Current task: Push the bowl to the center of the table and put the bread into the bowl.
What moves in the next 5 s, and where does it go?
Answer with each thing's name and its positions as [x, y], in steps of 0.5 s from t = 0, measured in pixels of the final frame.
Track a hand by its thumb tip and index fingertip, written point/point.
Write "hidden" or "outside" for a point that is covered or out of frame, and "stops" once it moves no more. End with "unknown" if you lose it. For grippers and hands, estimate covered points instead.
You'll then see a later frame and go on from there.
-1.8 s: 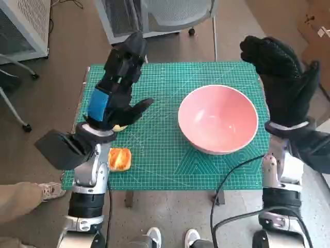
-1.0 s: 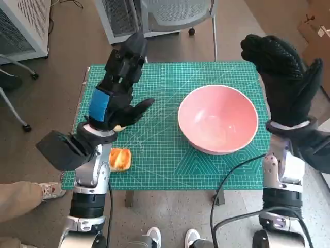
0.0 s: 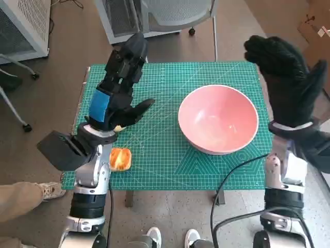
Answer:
pink bowl: [218, 120] [218, 120] [218, 120] [218, 120] [214, 121] [197, 124] [186, 127] stops
left robot hand: [154, 101]/[141, 34] [152, 100]/[139, 34] [150, 99]/[137, 34] [148, 100]/[135, 34] [144, 101]/[129, 35] [137, 102]/[118, 38] [134, 104]/[114, 40] [133, 104]/[111, 41] [125, 111]/[102, 45] [98, 139]/[89, 70] [100, 169]/[105, 111]
right robot hand: [323, 61]/[253, 39] [327, 70]/[279, 51] [325, 79]/[295, 64] [299, 89]/[273, 82] [272, 97]/[250, 97] [252, 90]/[230, 92] [240, 81]/[218, 84] [241, 78]/[218, 81] [293, 51]/[249, 44] [329, 65]/[283, 24] [329, 71]/[275, 30]

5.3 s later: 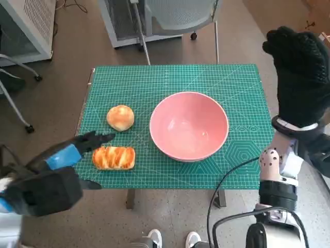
long ridged bread: [110, 159] [110, 159] [110, 159] [110, 159] [111, 142] [113, 124] [148, 102] [183, 105] [191, 115] [192, 126] [183, 133]
left robot hand: [101, 187]/[114, 136] [106, 181]/[120, 138] [115, 177]/[127, 135] [118, 169]/[133, 142] [119, 154]/[133, 125] [119, 139]/[134, 107] [152, 120]/[172, 88] [183, 122]/[207, 95] [187, 125]/[212, 93] [184, 129]/[208, 89] [169, 124]/[191, 79]
right robot hand: [329, 75]/[271, 34] [329, 76]/[268, 33] [329, 80]/[264, 38] [329, 80]/[263, 39] [329, 80]/[262, 41] [329, 80]/[261, 44] [329, 80]/[260, 46] [329, 78]/[259, 47] [329, 80]/[260, 49] [329, 83]/[261, 52] [329, 81]/[260, 52]

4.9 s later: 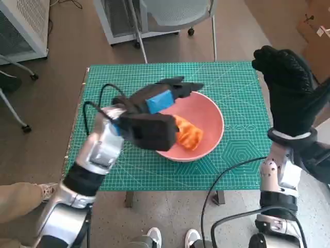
round bread bun: hidden [117, 118] [117, 118] [117, 118] [117, 118] hidden hidden [124, 90] [158, 85] [199, 111] [187, 115]
left robot hand: [178, 129]/[203, 86] [135, 104]/[141, 51] [125, 108]/[130, 58] [123, 118]/[131, 76] [121, 129]/[131, 94] [120, 130]/[130, 100] [119, 131]/[128, 106] [126, 103]/[138, 83] [156, 100]/[173, 74] [194, 125]/[218, 107] [183, 130]/[206, 103]
right robot hand: [329, 80]/[259, 52] [329, 87]/[265, 53] [329, 88]/[266, 54] [329, 88]/[266, 55] [329, 89]/[266, 56] [329, 92]/[268, 57] [329, 95]/[270, 57] [329, 95]/[269, 57] [329, 93]/[268, 57] [329, 95]/[265, 60] [329, 97]/[267, 62]

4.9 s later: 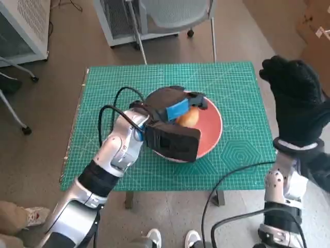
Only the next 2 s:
round bread bun: [187, 115] [190, 115] [194, 122] stops
left robot hand: [183, 130]/[206, 106] [181, 129]/[205, 90] [178, 124]/[196, 72] [145, 96]/[133, 32] [126, 89]/[104, 24]
right robot hand: [329, 97]/[267, 62] [329, 95]/[267, 60] [329, 94]/[266, 60] [329, 87]/[263, 55] [329, 77]/[258, 50]

